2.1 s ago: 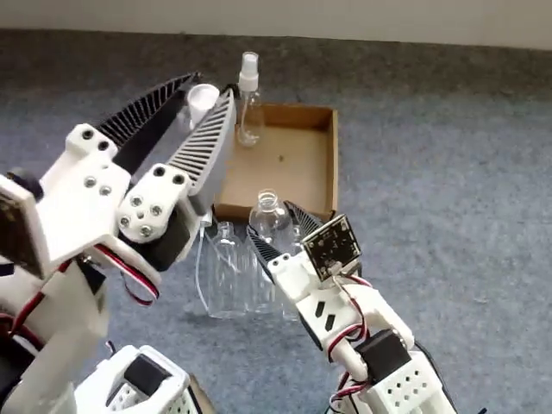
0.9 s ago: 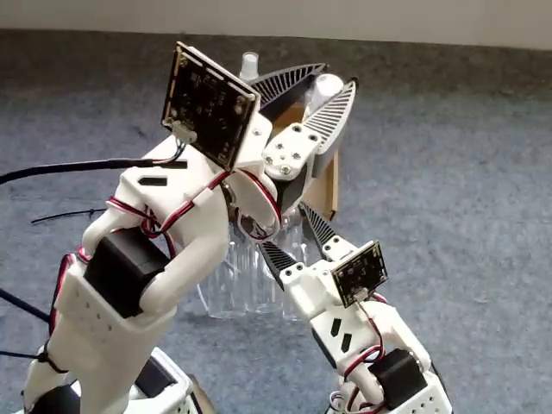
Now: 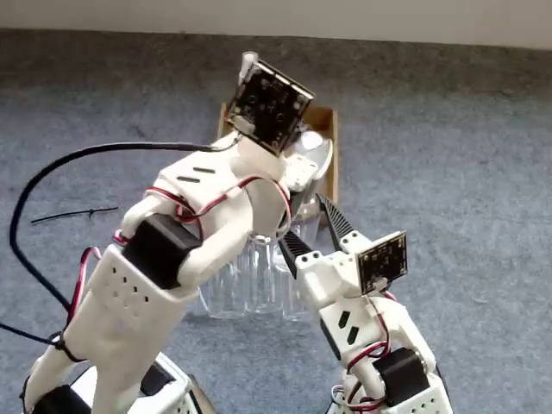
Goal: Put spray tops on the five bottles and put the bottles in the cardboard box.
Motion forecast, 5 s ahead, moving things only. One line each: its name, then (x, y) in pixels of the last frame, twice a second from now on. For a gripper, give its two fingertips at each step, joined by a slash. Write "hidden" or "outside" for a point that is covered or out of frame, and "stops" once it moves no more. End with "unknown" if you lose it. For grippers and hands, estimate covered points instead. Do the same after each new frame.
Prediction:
clear plastic bottle: (298, 231) (299, 231) (298, 227) (298, 228) (298, 229) (298, 226) (279, 176) (242, 139) (237, 148) (243, 164) (248, 152)
white spray top: (306, 155) (304, 178) (304, 185) (304, 185) (305, 183) (306, 178) (282, 122) (240, 90) (232, 102) (229, 124) (243, 114)
left gripper: (306, 128)/(330, 141) (304, 155)/(328, 166) (290, 122)/(319, 134) (298, 137)/(322, 145) (282, 146)/(306, 154) (211, 136)/(237, 141) (147, 197)/(167, 198) (136, 212)/(156, 213) stops
right gripper: (277, 224)/(317, 194) (279, 224)/(322, 197) (277, 214)/(320, 193) (277, 217)/(319, 195) (278, 218)/(320, 195) (279, 208)/(322, 191) (256, 157)/(299, 142) (219, 123)/(259, 110) (213, 128)/(252, 112) (213, 145)/(250, 122) (222, 134)/(261, 112)

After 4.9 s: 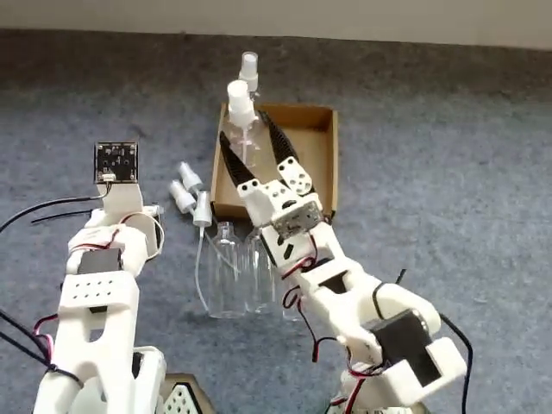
clear plastic bottle: (248, 152) (248, 153) (229, 198) (247, 122) (245, 130) (244, 137) (245, 143) (248, 146) (246, 148) stops
white spray top: (242, 112) (246, 123) (209, 166) (255, 78) (249, 87) (243, 96) (239, 104) (242, 110) (242, 114) stops
left gripper: (136, 212)/(156, 213) (136, 212)/(156, 213) (97, 103)/(116, 101) (103, 194)/(122, 190) (106, 196)/(125, 192) (109, 199)/(127, 194) stops
right gripper: (222, 132)/(260, 110) (223, 141)/(265, 118) (193, 190)/(228, 160) (227, 103)/(270, 88) (225, 111)/(264, 96) (223, 119)/(259, 104) (222, 125)/(256, 108) (225, 128)/(259, 110) (224, 133)/(258, 114) stops

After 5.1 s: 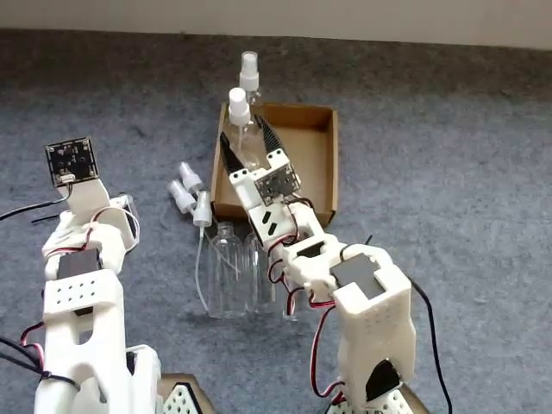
right gripper: (222, 133)/(256, 115) (222, 136)/(257, 119) (222, 135)/(257, 118) (217, 136)/(251, 119) (217, 136)/(251, 119) (222, 134)/(260, 114) (220, 124)/(260, 102) (237, 150)/(277, 130) (259, 186)/(298, 168) (277, 219)/(315, 203) (279, 241)/(315, 226)

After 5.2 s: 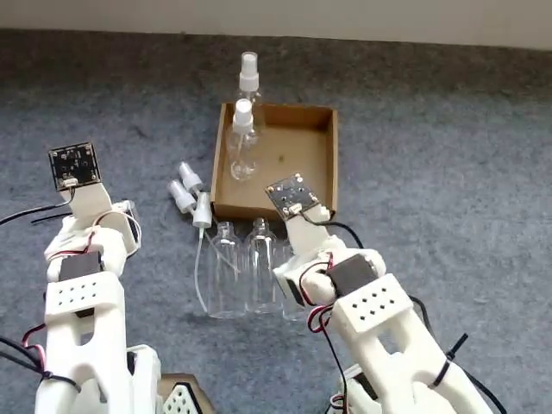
clear plastic bottle: (298, 274) (296, 275) (314, 274) (360, 269) (389, 266) (394, 268) (394, 269) (394, 269) hidden hidden (367, 260)
left gripper: (113, 209)/(131, 204) (113, 209)/(131, 204) (113, 209)/(131, 204) (113, 209)/(131, 204) (113, 209)/(131, 204) (113, 209)/(131, 204) (113, 209)/(131, 204) (113, 209)/(131, 204) (113, 209)/(131, 204) (113, 209)/(131, 204) (122, 198)/(145, 198)
right gripper: (280, 250)/(316, 235) (279, 264)/(311, 250) (298, 269)/(329, 259) (344, 263)/(377, 260) (371, 254)/(405, 254) (373, 243)/(410, 243) (375, 248)/(410, 247) (370, 251)/(402, 247) (353, 236)/(387, 230) (336, 221)/(371, 212) (338, 239)/(377, 228)

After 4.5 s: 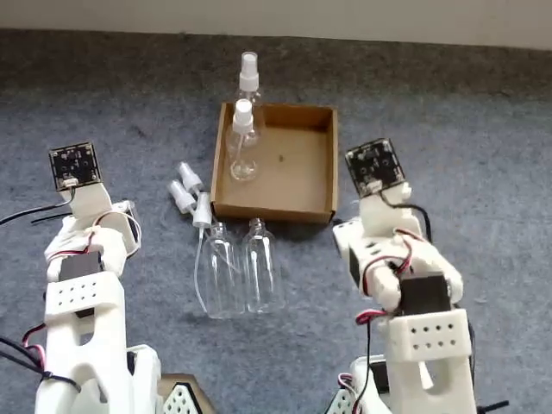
clear plastic bottle: hidden (367, 260) (367, 262) (360, 267) (358, 268) (327, 254) (299, 244) (285, 243) stops
white spray top: (187, 204) (187, 204) (187, 204) (187, 204) (179, 215) (136, 164) (130, 119) (214, 105) (298, 119) (305, 121) (306, 115)
white spray top: (197, 191) (197, 191) (197, 191) (197, 191) (195, 191) (184, 188) (178, 186) (178, 186) hidden hidden hidden
white spray top: (202, 229) (202, 229) (202, 229) (202, 229) (198, 231) (191, 233) stops
left gripper: (113, 209)/(131, 204) (122, 198)/(145, 198) (128, 188)/(150, 189) (162, 185)/(188, 185) (165, 192)/(184, 191) (120, 132)/(142, 129) (114, 88)/(143, 87) (203, 82)/(239, 94) (292, 93)/(325, 113) (301, 96)/(331, 114) (303, 90)/(331, 107)
right gripper: (336, 221)/(371, 212) (338, 239)/(377, 228) (338, 241)/(377, 230) (326, 249)/(366, 236) (325, 250)/(364, 237) (299, 241)/(336, 225) (273, 235)/(308, 215) (258, 234)/(289, 212) stops

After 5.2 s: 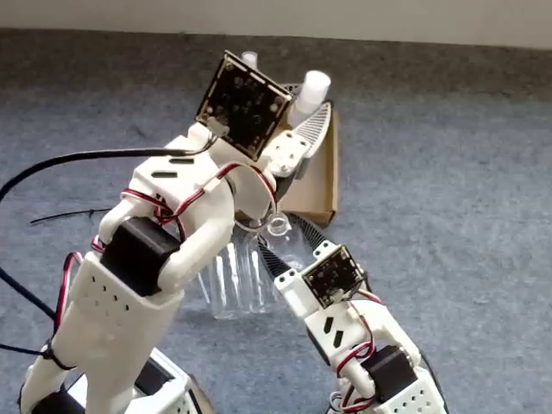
clear plastic bottle: (285, 244) (285, 244) (292, 244) (299, 244) (299, 244) (299, 244) (299, 240) (299, 229) (299, 218) (288, 191) (273, 161)
white spray top: (304, 111) (306, 119) (303, 147) (299, 175) (299, 206) (298, 207) (297, 203) (296, 195) (295, 186) (284, 158) (269, 124)
left gripper: (302, 85)/(330, 103) (302, 97)/(329, 112) (298, 125)/(326, 140) (295, 153)/(324, 168) (286, 146)/(313, 161) (267, 142)/(296, 152) (248, 152)/(272, 158) (198, 175)/(221, 179) (149, 198)/(170, 199) (121, 215)/(141, 213) (124, 219)/(144, 216)
right gripper: (257, 236)/(289, 213) (257, 236)/(289, 213) (266, 231)/(300, 210) (275, 226)/(311, 208) (275, 225)/(311, 208) (275, 223)/(311, 208) (275, 219)/(311, 203) (274, 207)/(310, 190) (273, 196)/(309, 177) (263, 169)/(299, 149) (248, 138)/(284, 120)

